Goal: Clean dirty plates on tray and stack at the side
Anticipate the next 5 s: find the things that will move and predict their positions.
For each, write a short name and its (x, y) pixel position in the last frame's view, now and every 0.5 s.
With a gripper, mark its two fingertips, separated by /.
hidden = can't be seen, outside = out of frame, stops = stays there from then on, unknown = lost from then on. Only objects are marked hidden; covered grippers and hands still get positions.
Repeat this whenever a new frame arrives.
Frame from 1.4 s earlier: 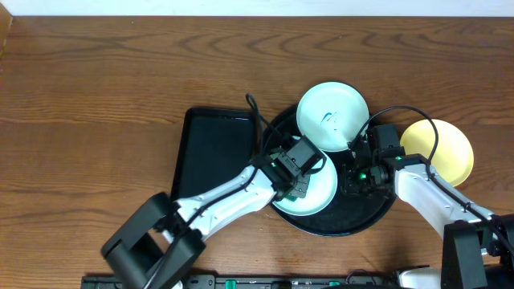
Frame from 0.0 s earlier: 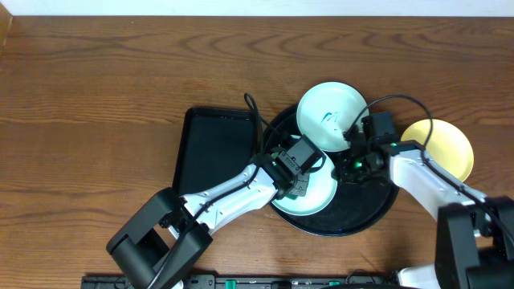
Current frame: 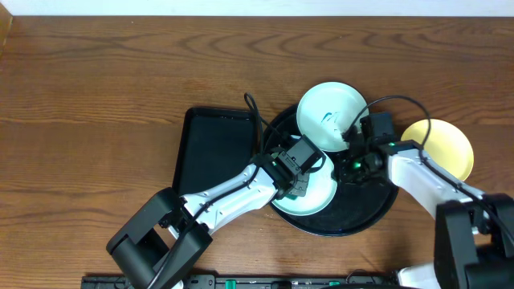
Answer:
green and yellow sponge: (295, 185) (293, 184) (291, 182) (271, 174) (225, 154) (204, 153) (188, 156) (187, 158) (196, 159) (204, 159) (207, 160)
pale green plate: (302, 180) (301, 180) (301, 179) (300, 179) (299, 178) (299, 178) (299, 178) (305, 174) (316, 167) (327, 160) (349, 153)
rectangular black tray: (214, 160) (214, 160) (214, 160) (214, 160) (214, 160) (210, 159) (205, 158) stops
robot's left gripper: (291, 177)/(293, 178) (281, 166)/(283, 166) (300, 175)/(302, 175) (275, 169)/(277, 169) (225, 143)/(227, 143) (194, 152)/(196, 152) (180, 152)/(183, 152) (193, 152)/(195, 152) (197, 158)/(211, 156) stops
robot's right gripper: (333, 175)/(338, 176) (332, 178)/(332, 178) (332, 178)/(332, 178) (332, 178)/(332, 178) (332, 178)/(332, 178) (332, 178)/(332, 178) (332, 178)/(332, 178) (332, 178)/(332, 178) (344, 170)/(344, 170) (370, 154)/(370, 154) (361, 135)/(361, 135)

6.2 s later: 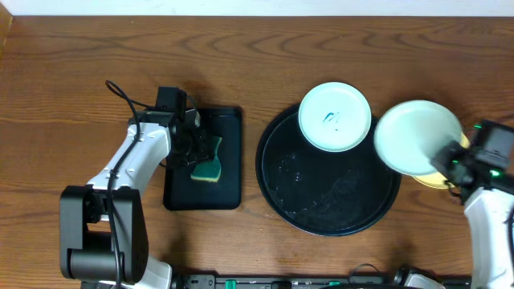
pale green plate: (418, 137) (436, 152) stops
pale green plate: (334, 116) (334, 116) (334, 116) (334, 116) (330, 128) (327, 149) (321, 162) stops
robot's left gripper: (196, 160)/(212, 157) (196, 160)/(212, 157) (196, 160)/(212, 157) (196, 160)/(212, 157) (196, 160)/(212, 157) (195, 160)/(213, 157) (200, 162)/(217, 161) (209, 162)/(211, 163) (206, 156)/(208, 156) (208, 160)/(210, 161) (211, 162)/(213, 163)
robot's right gripper: (450, 161)/(450, 161) (462, 164)/(471, 181) (392, 127)/(407, 136) (363, 133)/(378, 139) (362, 137)/(362, 137) (361, 160)/(361, 160) (355, 169)/(355, 169) stops

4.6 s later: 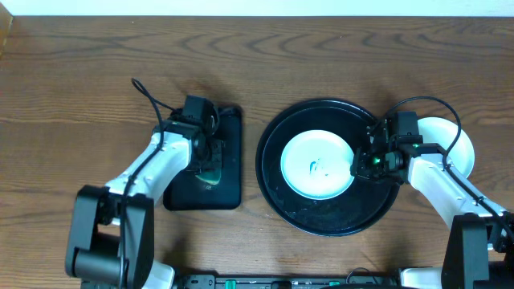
green and yellow sponge: (209, 165) (211, 153) (213, 142) (214, 131) (214, 131) (214, 131) (215, 133) (224, 144) (255, 153) (285, 163) (308, 168)
pale green plate: (317, 165) (318, 165) (318, 165) (319, 165) (308, 167) (284, 173) (286, 172) (304, 169) stops
robot's left gripper: (209, 163)/(210, 163) (212, 158)/(214, 158) (221, 145)/(222, 145) (211, 134)/(212, 134) (212, 134)/(213, 134) (212, 134)/(213, 134) (212, 135)/(213, 135) (220, 146)/(222, 146) (256, 132)/(258, 133) (297, 154)/(299, 155) (303, 172)/(304, 173)
robot's right gripper: (353, 169)/(353, 169) (353, 169)/(353, 169) (354, 169)/(354, 169) (354, 168)/(354, 168) (345, 167)/(345, 167) (319, 171)/(319, 171) (323, 167)/(323, 167) (340, 172)/(340, 172) stops

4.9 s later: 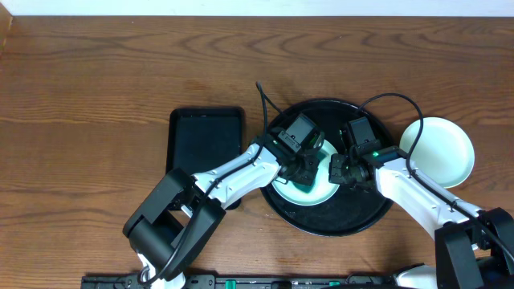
green and yellow sponge: (309, 170) (301, 159) (312, 168) (294, 159) (305, 167) (284, 164) (228, 140) (216, 151) (209, 159) stops
pale green plate: (304, 169) (304, 169) (305, 170) (303, 170) (304, 169) (303, 169) (305, 161) (326, 142) (343, 120) (353, 103) (371, 112)
robot's left gripper: (306, 173)/(308, 173) (288, 161)/(290, 162) (313, 173)/(314, 174) (282, 163)/(284, 163) (303, 169)/(304, 170) (280, 165)/(282, 166) (226, 141)/(228, 141) (206, 152)/(208, 152) (207, 159)/(211, 159) (195, 147)/(217, 148) (194, 152)/(217, 153)
robot's right gripper: (341, 173)/(341, 173) (340, 173)/(340, 173) (341, 173)/(341, 173) (340, 174)/(340, 174) (340, 174)/(340, 174) (339, 173)/(339, 173) (343, 159)/(343, 159) (369, 141)/(369, 141) (365, 109)/(365, 109) (380, 102)/(380, 102) (394, 121)/(394, 121)

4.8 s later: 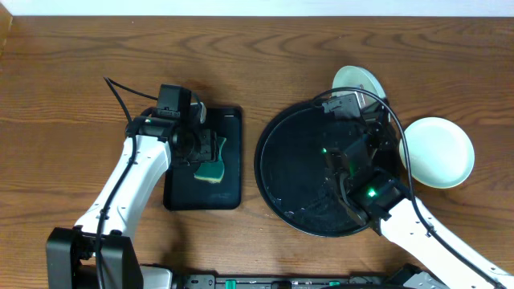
pale green plate: (361, 98) (394, 130) (442, 146) (437, 152) stops
robot's right gripper: (386, 101)/(386, 101) (435, 136)/(435, 136) (472, 169)/(472, 169) (429, 171)/(438, 181) (387, 171)/(399, 177) (362, 169)/(376, 173) (357, 167)/(371, 170) (380, 168)/(398, 174) (368, 173)/(384, 179) (358, 173)/(374, 177) (384, 172)/(404, 178)

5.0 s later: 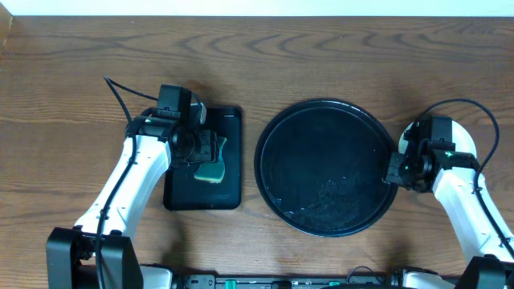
pale green plate: (438, 152) (438, 152) (438, 152) (437, 153) (428, 153) (422, 153) stops
round black tray: (327, 168) (327, 168) (313, 165) stops
robot's left gripper: (194, 152)/(217, 153) (193, 152)/(217, 153) (193, 153)/(217, 154) (193, 153)/(217, 154) (193, 153)/(217, 154) (193, 153)/(217, 154) (184, 142)/(213, 143) (169, 164)/(203, 167) (154, 182)/(191, 187) (154, 187)/(192, 192) (154, 187)/(192, 192)
robot's right gripper: (384, 172)/(404, 178) (381, 167)/(401, 174) (363, 161)/(381, 166) (390, 136)/(412, 141) (386, 149)/(402, 153) (369, 149)/(385, 153) (357, 141)/(387, 141) (361, 150)/(402, 149) (376, 169)/(421, 165) (374, 184)/(419, 181) (378, 167)/(426, 159)

